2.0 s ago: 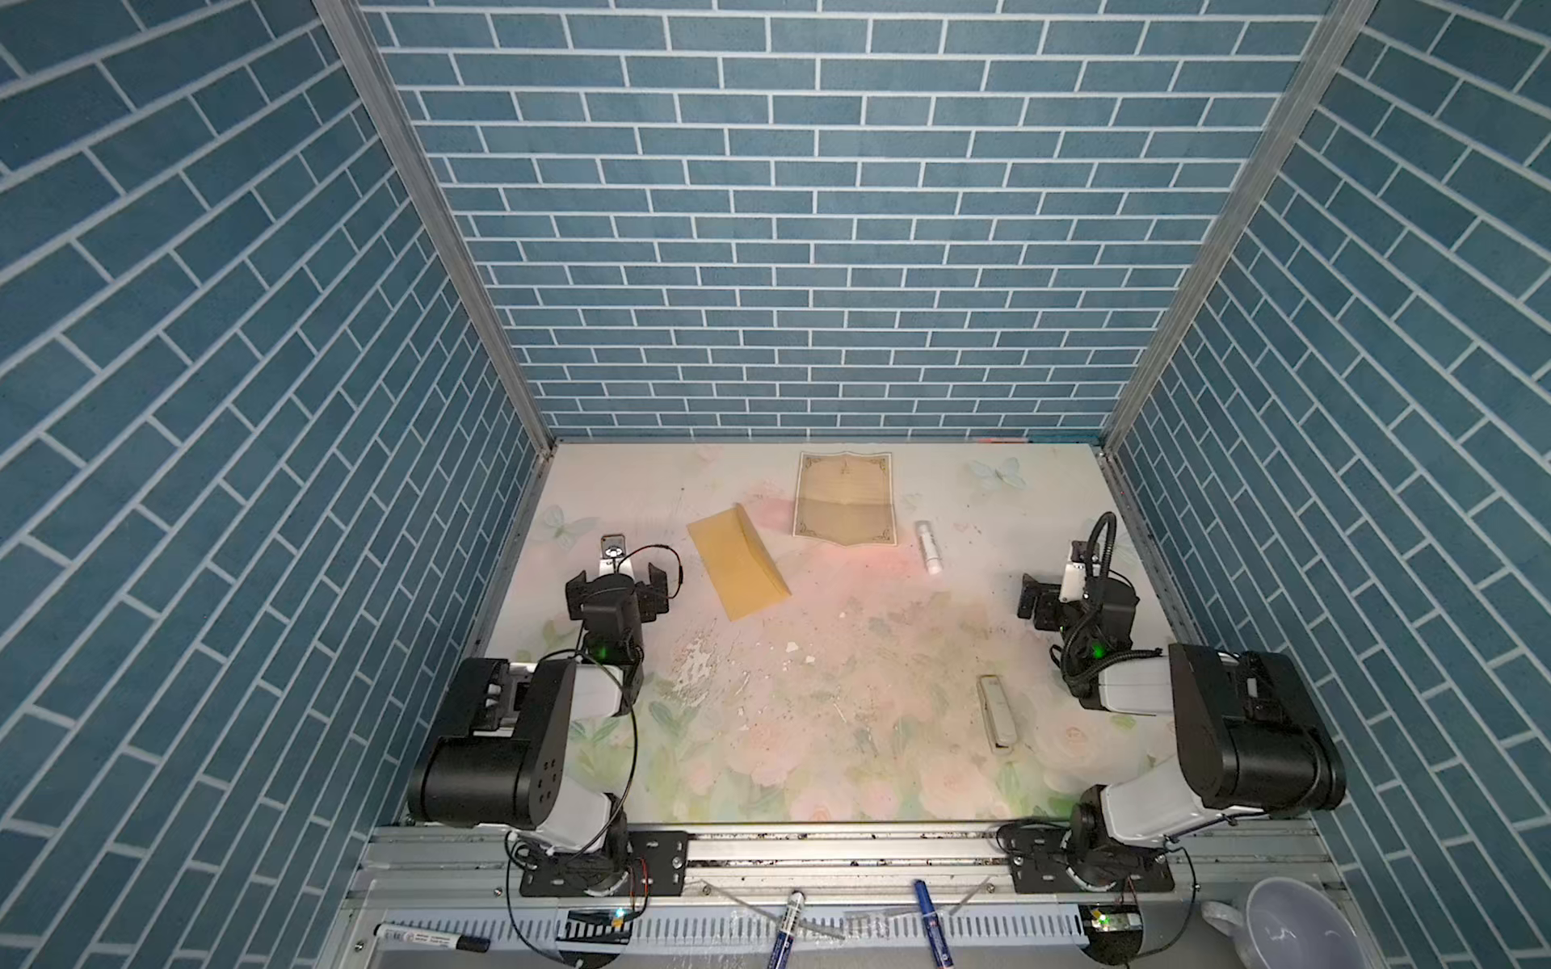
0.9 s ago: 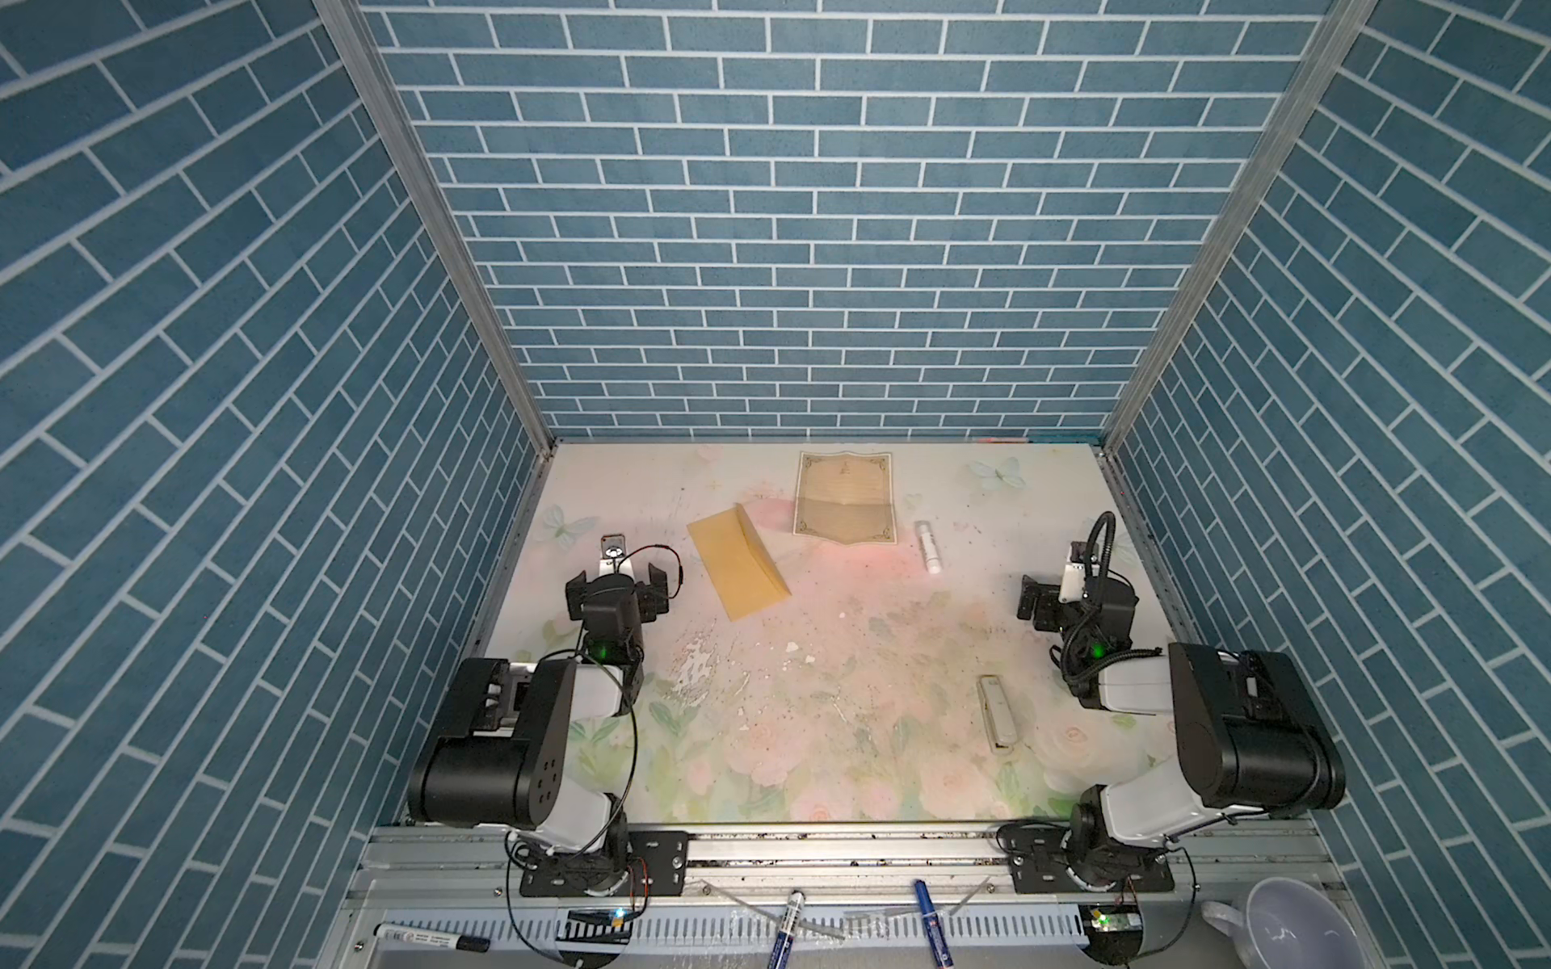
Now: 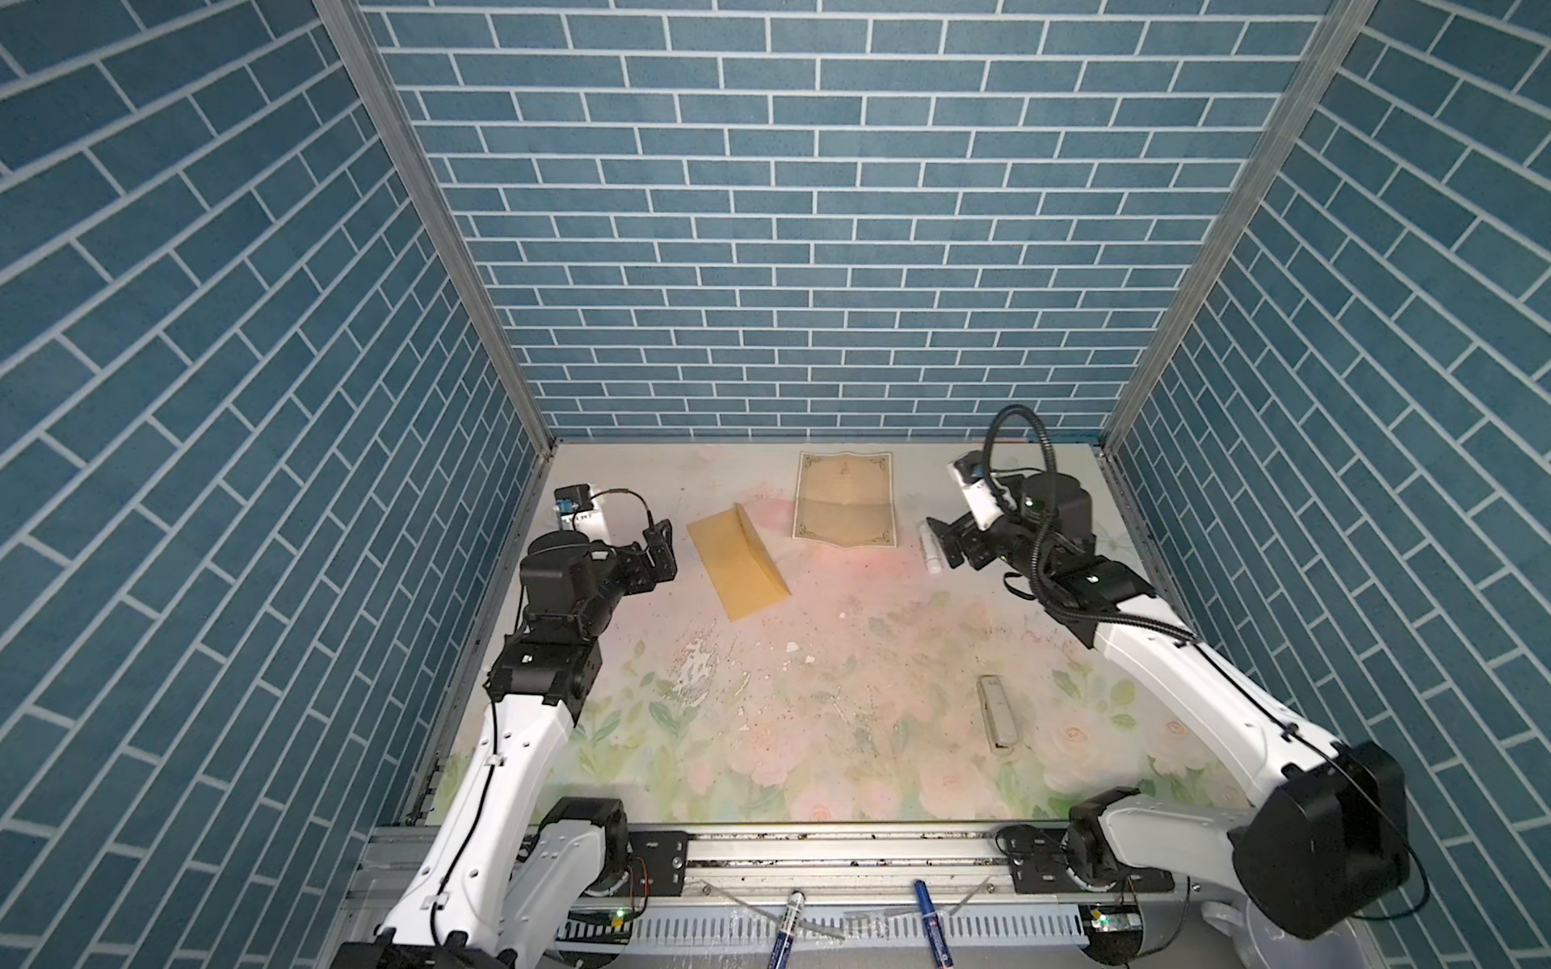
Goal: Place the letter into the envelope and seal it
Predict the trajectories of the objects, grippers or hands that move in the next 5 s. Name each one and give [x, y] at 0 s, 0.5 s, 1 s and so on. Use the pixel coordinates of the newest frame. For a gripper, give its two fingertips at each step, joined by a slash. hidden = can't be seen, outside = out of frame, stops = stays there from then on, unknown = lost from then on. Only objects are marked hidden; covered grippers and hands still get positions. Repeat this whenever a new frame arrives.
cream paper letter: [846, 497] [846, 497] [846, 497] [845, 497] [842, 495] [833, 488] [826, 497] [839, 521] [848, 543] stops
robot's left gripper: [606, 535]/[668, 524] [635, 547]/[691, 537] [637, 543]/[693, 533] [639, 543]/[694, 532] [641, 540]/[696, 530] [649, 525]/[704, 527] [693, 504]/[741, 543] [760, 537]/[791, 600] [791, 560]/[811, 617] [800, 574]/[808, 599] [805, 588]/[805, 588]
robot's right gripper: [930, 520]/[982, 485] [880, 586]/[890, 532] [871, 565]/[875, 521] [868, 547]/[869, 523] [860, 529]/[860, 528] [862, 483]/[862, 482] [886, 481]/[887, 480] [909, 519]/[909, 518] [912, 539]/[912, 538] stops

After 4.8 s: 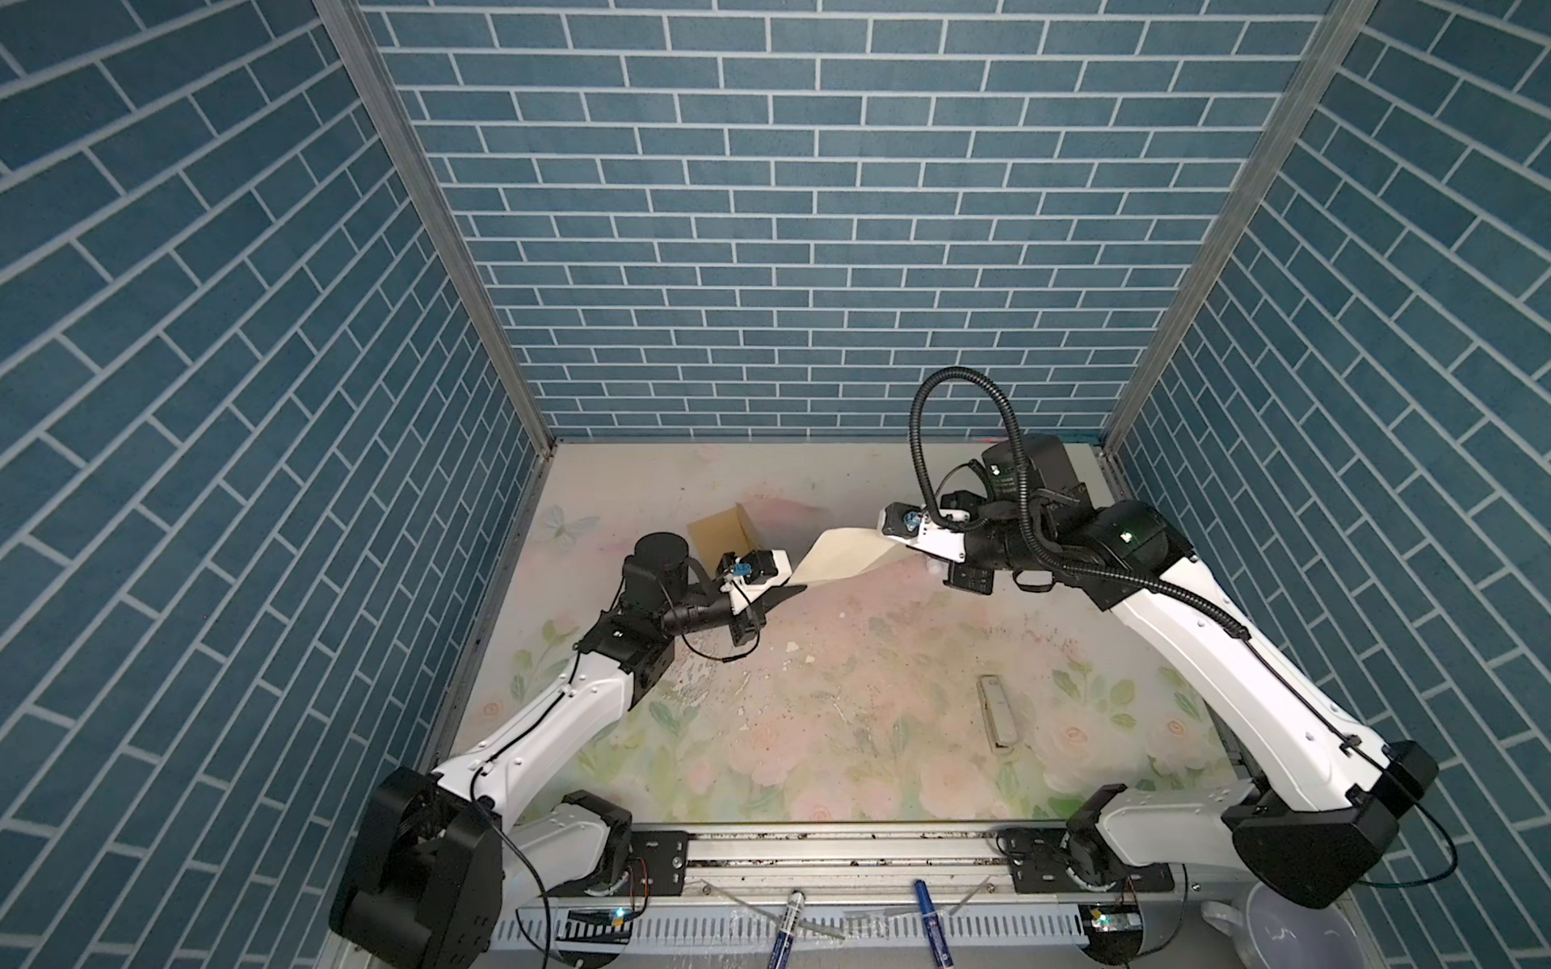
cream paper letter: [848, 555] [853, 538] [853, 585] [855, 611] [852, 613] [848, 615] [851, 617] [852, 620] [849, 620] [845, 602] [841, 583]
robot's left gripper: [805, 584]/[805, 587] [805, 591]/[805, 592] [808, 596]/[808, 597] [812, 595]/[812, 596] [812, 598]/[812, 598] [810, 595]/[811, 598] [780, 575]/[795, 615] [792, 578]/[806, 622] [805, 591]/[807, 599] [801, 580]/[802, 581] [797, 575]/[797, 576]
robot's right gripper: [910, 547]/[910, 545] [905, 550]/[924, 492] [879, 568]/[895, 496] [830, 604]/[832, 559] [827, 595]/[827, 579] [828, 589]/[828, 587] [837, 593]/[837, 592] [830, 596]/[830, 595] [827, 597]/[827, 596] [834, 586]/[837, 571] [853, 572]/[855, 568]

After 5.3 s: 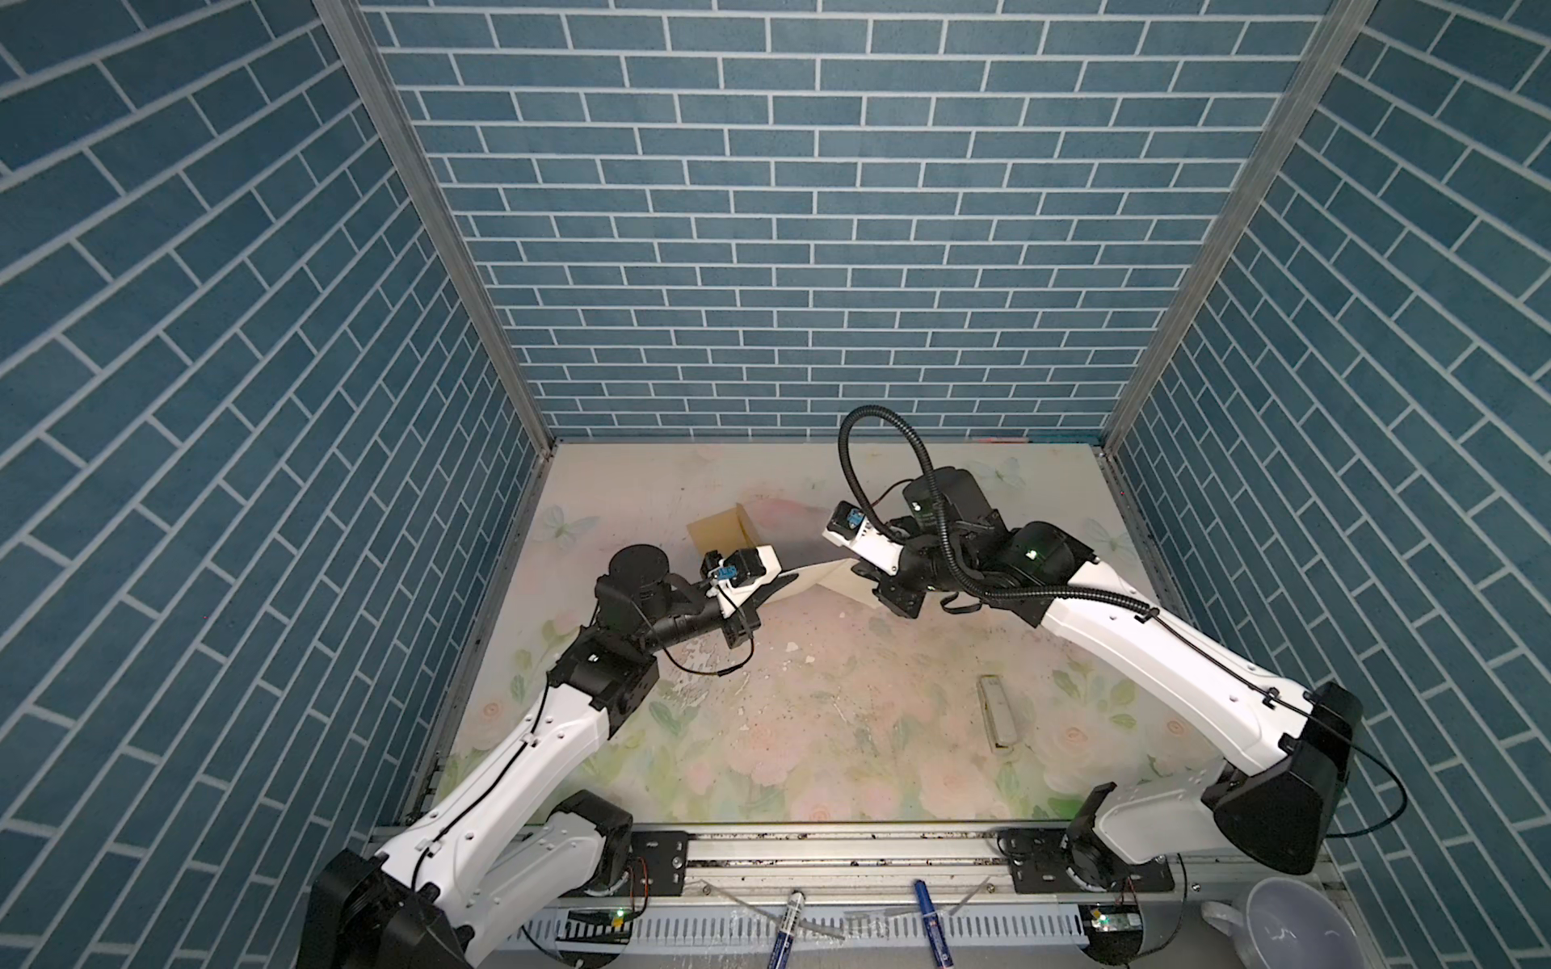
cream paper letter: [841, 581] [841, 579] [841, 581] [856, 582] [854, 600] [824, 620] [831, 623] [837, 623] [838, 614] [836, 604] [834, 601]
robot's left gripper: [797, 575]/[797, 575] [794, 574]/[794, 575] [793, 572]/[794, 573] [788, 562]/[798, 584] [799, 560]/[811, 598] [815, 569]/[824, 603] [823, 577]/[829, 602] [828, 587]/[831, 600] [830, 595]/[830, 596] stops
robot's right gripper: [856, 570]/[856, 568] [864, 567]/[865, 565] [865, 568]/[865, 567] [879, 569]/[880, 568] [879, 573]/[879, 572] [857, 588]/[858, 586] [845, 602]/[845, 600] [843, 604]/[843, 603] [843, 604]/[843, 603] [889, 581]/[899, 548] [846, 603]/[850, 568]

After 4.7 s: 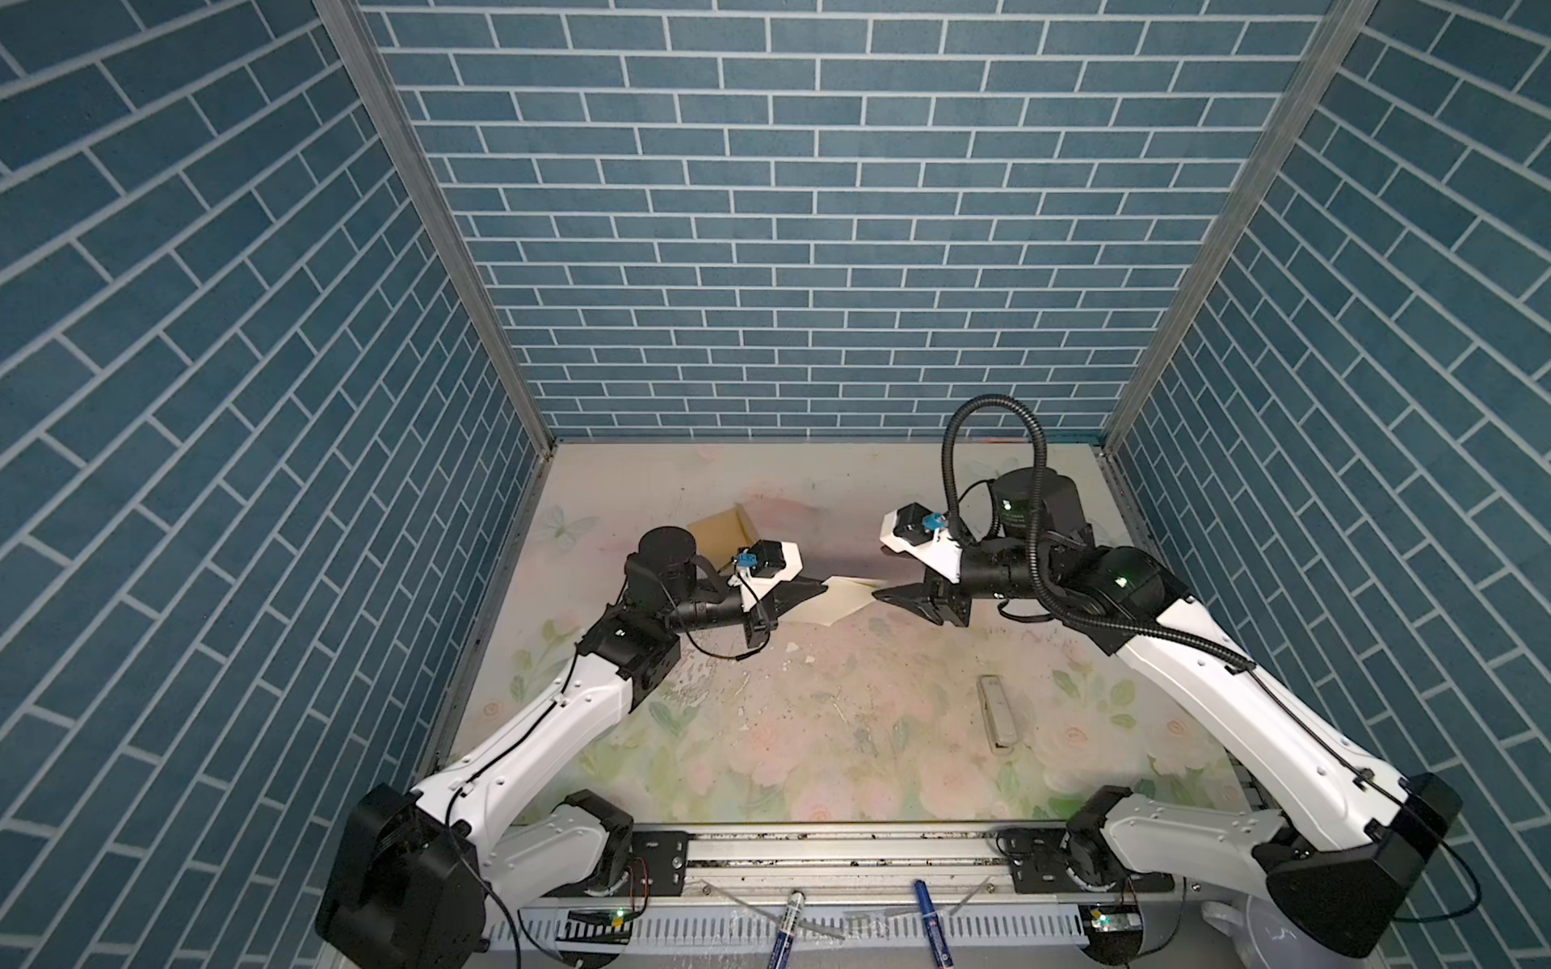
cream paper letter: [834, 601] [834, 601] [838, 608] [840, 604] [845, 600] [854, 598] [863, 596] [868, 598] [871, 592] [867, 594] [853, 604]
robot's left gripper: [826, 587]/[827, 587] [828, 587]/[828, 588] [828, 588]/[828, 589] [828, 587]/[829, 589] [827, 592]/[827, 594] [827, 594]/[827, 596] [824, 600]/[825, 602] [820, 610]/[821, 612] [810, 626]/[810, 629] [814, 566]/[823, 595] [830, 580]/[835, 602]
robot's right gripper: [875, 594]/[883, 553] [838, 596]/[842, 569] [835, 586]/[836, 584] [837, 583]/[837, 582] [845, 577]/[845, 576] [852, 577]/[852, 576] [861, 576]/[861, 575] [870, 577]/[870, 575] [883, 567]/[883, 566] [866, 578]/[866, 576] [847, 586]/[847, 585]

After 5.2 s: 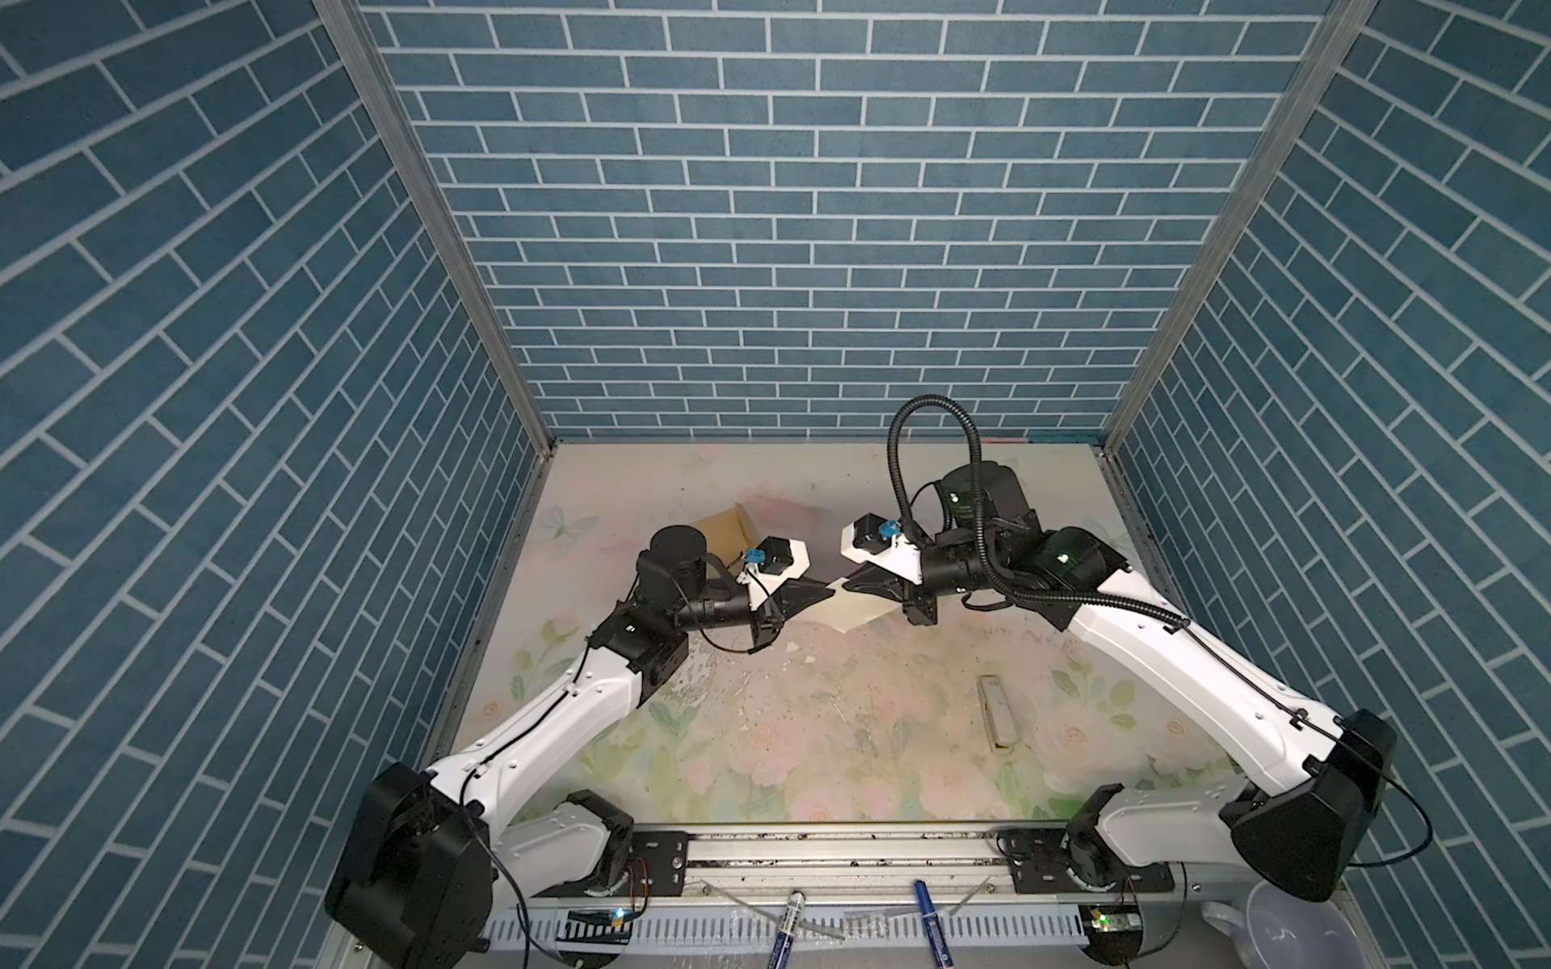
cream paper letter: [848, 606] [812, 567] [679, 543] [652, 556] [655, 562] [661, 567] [673, 562] [715, 556] [759, 563] [791, 563] [814, 569]
tan envelope: [739, 560] [739, 560] [739, 560] [739, 560] [739, 560] [742, 561] [779, 560] [831, 571] [845, 594] stops
robot's left gripper: [833, 589]/[834, 592] [797, 555]/[798, 556] [668, 528]/[668, 528] [638, 540]/[638, 540] [639, 547]/[640, 547] [644, 554]/[644, 554] [653, 547]/[653, 547] [690, 536]/[691, 536] [748, 546]/[748, 546] [769, 540]/[770, 540] [801, 549]/[801, 550]
robot's right gripper: [844, 587]/[844, 586] [840, 574]/[847, 544] [810, 564]/[836, 524] [761, 547]/[794, 517] [750, 554]/[776, 531] [757, 543]/[762, 539] [789, 536]/[789, 536] [856, 542]/[857, 542] [882, 586]/[883, 587] [879, 585]/[900, 591] [888, 570]/[921, 570]

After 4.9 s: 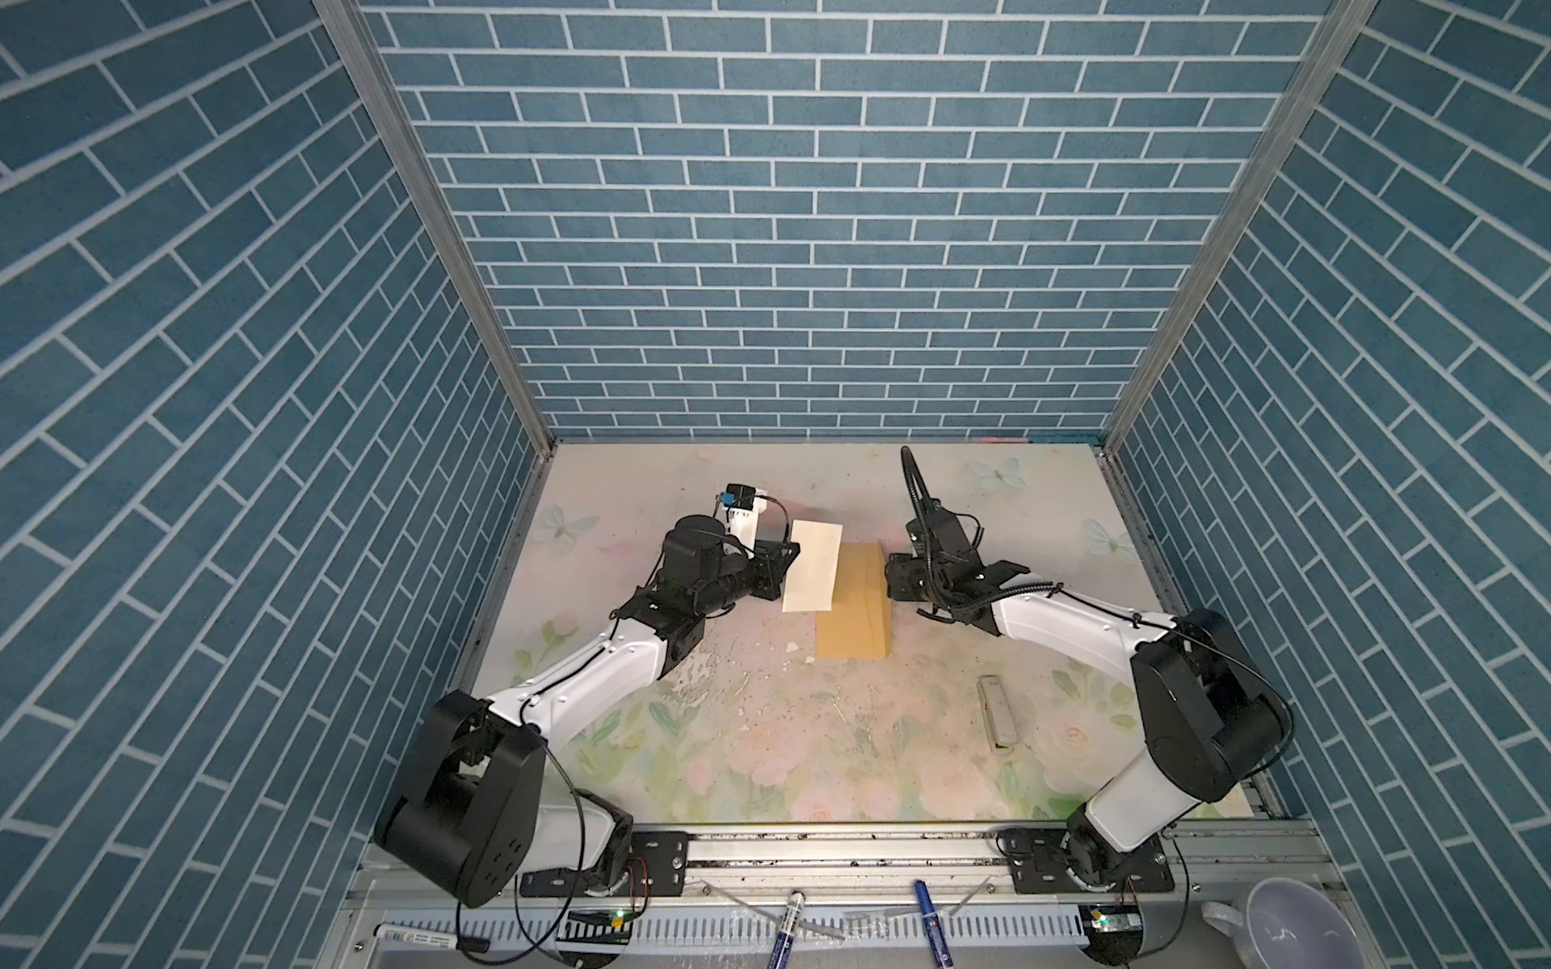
cream paper letter: [812, 567] [822, 576] [828, 586] [829, 594] [831, 596] [841, 577] [851, 525] [853, 500] [855, 500] [869, 528] [894, 561]
robot's left gripper: [798, 547]/[799, 547] [809, 554]/[809, 554] [818, 564]/[818, 564] [819, 574]/[819, 574] [820, 575]/[820, 575] [825, 563]/[825, 563] [826, 498]/[826, 498] [827, 481]/[827, 480] [826, 482]/[826, 482] [805, 511]/[823, 507] [791, 551]/[829, 546]
robot's right gripper: [887, 569]/[918, 571] [882, 572]/[922, 569] [892, 583]/[931, 577] [898, 595]/[937, 588] [901, 604]/[940, 596] [885, 562]/[932, 556] [894, 512]/[929, 515] [878, 505]/[887, 512] [869, 513]/[870, 513] [888, 534]/[889, 534] [913, 573]/[913, 573]

